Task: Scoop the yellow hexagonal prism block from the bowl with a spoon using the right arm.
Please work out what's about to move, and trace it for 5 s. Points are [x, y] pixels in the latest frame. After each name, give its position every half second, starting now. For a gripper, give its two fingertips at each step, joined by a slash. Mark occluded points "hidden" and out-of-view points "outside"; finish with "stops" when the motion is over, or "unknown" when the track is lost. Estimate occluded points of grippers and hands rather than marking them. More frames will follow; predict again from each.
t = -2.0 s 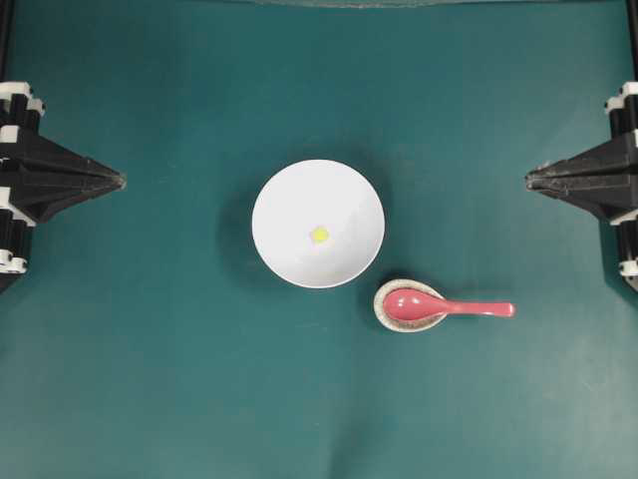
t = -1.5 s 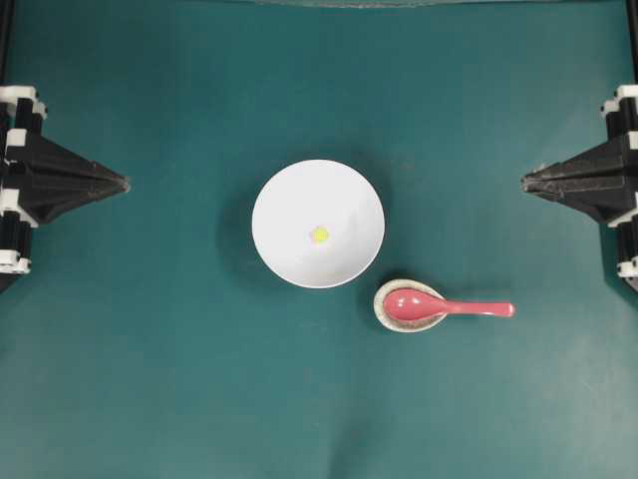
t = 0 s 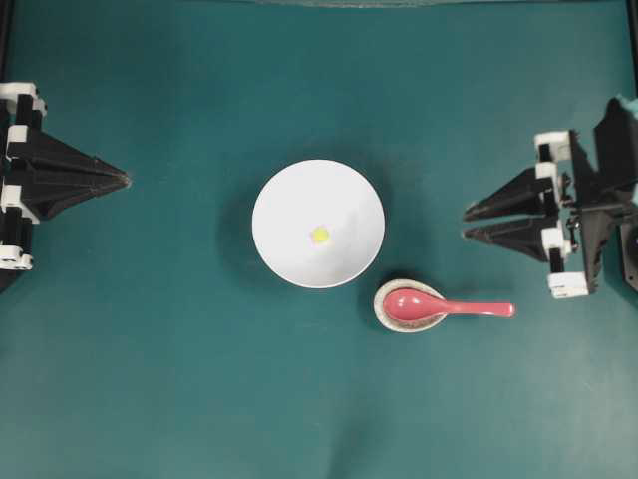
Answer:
robot's right gripper: [473, 246]/[470, 200] [457, 264]/[455, 221] [471, 289]/[467, 240] [471, 311]/[466, 260] [470, 321]/[465, 270] [470, 327]/[465, 276] [464, 330]/[460, 280] [464, 333]/[458, 287] [464, 328]/[458, 290] stops

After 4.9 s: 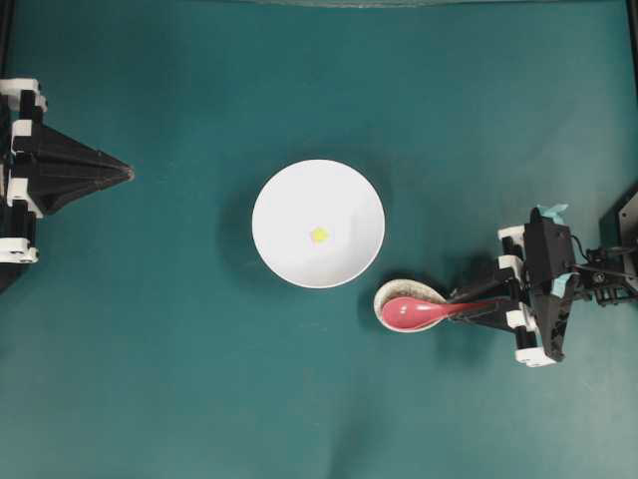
red spoon: [437, 310] [432, 306] [425, 290] [399, 262] [373, 233] [361, 226] [358, 223] [363, 218] [357, 220] [346, 218] [331, 215]
yellow hexagonal block: [319, 235] [319, 235] [319, 235] [319, 235] [319, 235] hidden hidden [318, 235] [316, 235] [306, 237] [299, 238]
robot's left gripper: [126, 169]/[126, 178] [126, 170]/[126, 178] [129, 173]/[129, 181] [118, 169]/[118, 178] [113, 167]/[113, 176] [114, 169]/[114, 178] [113, 168]/[113, 177] [113, 161]/[113, 170] stops
robot's right gripper: [461, 326]/[456, 291] [455, 321]/[450, 287] [449, 304]/[446, 269] [411, 273]/[411, 238] [390, 241]/[398, 210] [371, 229]/[383, 200] [377, 236]/[393, 207] [381, 233]/[397, 204] [373, 234]/[389, 205] [354, 233]/[370, 205] [342, 231]/[358, 203]

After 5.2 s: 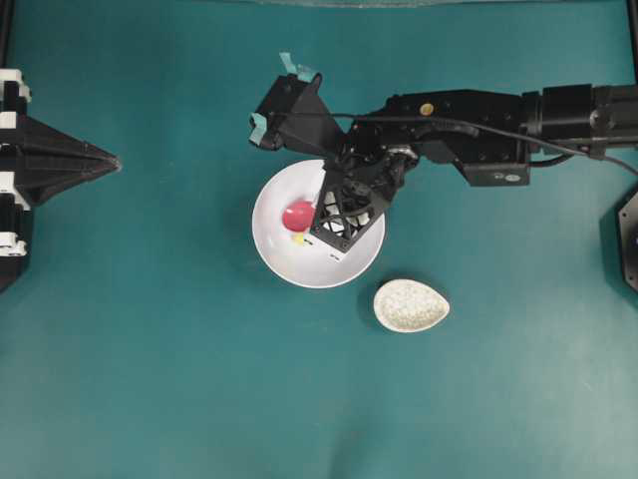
red spoon: [325, 214] [328, 210] [343, 217] [356, 225] [345, 229] [331, 224] [347, 226] [383, 250] [420, 279] [430, 288] [435, 293]
yellow hexagonal block: [299, 237] [301, 237] [302, 237] [302, 237] [298, 243] [305, 240] [324, 225] stops
robot's right gripper: [329, 227]/[345, 199] [331, 223]/[348, 195] [361, 229]/[380, 200] [367, 241]/[385, 213] [349, 242]/[367, 215] [332, 234]/[344, 215] [340, 214]/[352, 194] [390, 242]/[401, 219] [433, 282]/[444, 259] [453, 291]/[463, 269] [452, 297]/[462, 277]

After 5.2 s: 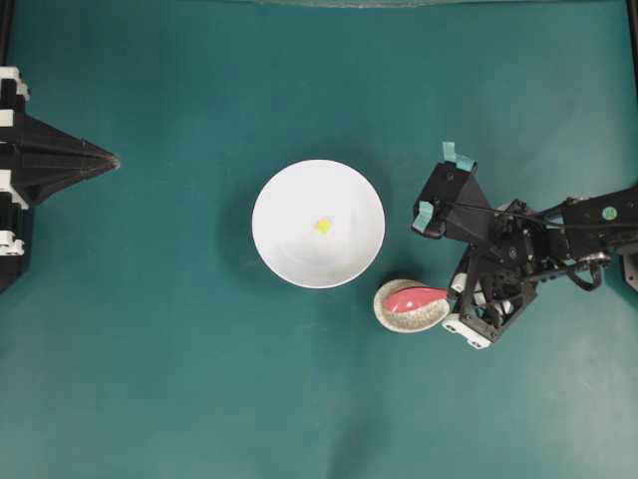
robot's right gripper: [447, 301]/[457, 281] [442, 310]/[459, 274] [442, 305]/[457, 254] [446, 304]/[442, 248] [460, 313]/[447, 256] [466, 307]/[457, 252] [469, 325]/[463, 269] [459, 328]/[456, 273] [461, 327]/[459, 273] stops

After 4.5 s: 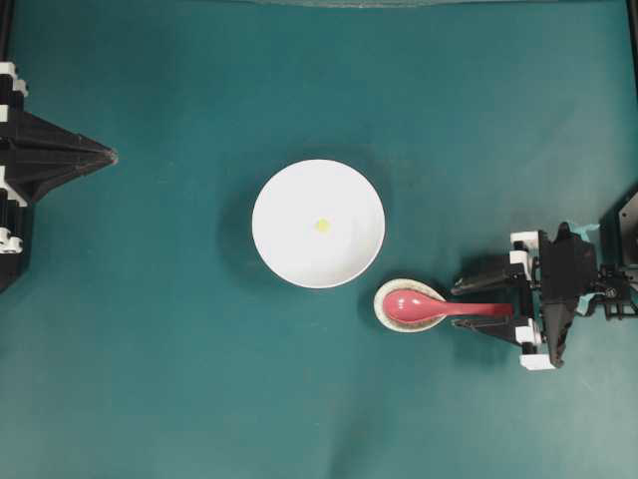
red spoon: [441, 306] [439, 308] [438, 309] [439, 310] [422, 285] [396, 231] [381, 222] [370, 217] [370, 217] [372, 220] [355, 224]
yellow hexagonal block: [323, 226] [323, 226] [323, 226] [323, 226] [323, 226] [323, 226] [323, 226] [323, 226] [323, 226] [323, 226] [304, 225]
robot's right gripper: [464, 331]/[461, 277] [463, 332]/[460, 278] [462, 323]/[460, 288] [465, 325]/[461, 289] [449, 305]/[446, 266] [415, 247]/[417, 210] [395, 231]/[399, 196] [378, 234]/[383, 202] [384, 225]/[391, 193] [382, 236]/[390, 204] [362, 240]/[370, 208]

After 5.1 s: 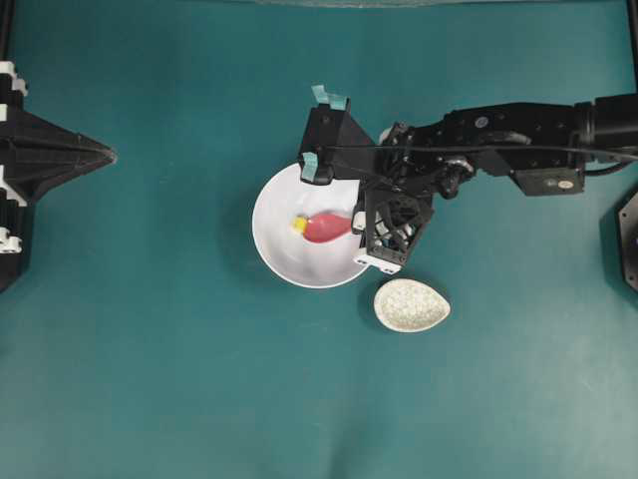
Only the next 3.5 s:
red spoon: [351, 225] [332, 229] [319, 227] [320, 225] [327, 219] [329, 206] [336, 184] [342, 181]
yellow hexagonal block: [299, 225] [280, 222] [268, 216] [288, 221] [294, 218] [296, 204] [302, 182] [309, 179]
robot's right gripper: [358, 242]/[365, 210] [339, 242]/[346, 211] [329, 240]/[336, 209] [329, 240]/[336, 208] [335, 232]/[342, 200] [343, 221]/[349, 187] [359, 202]/[364, 164] [365, 199]/[370, 159]

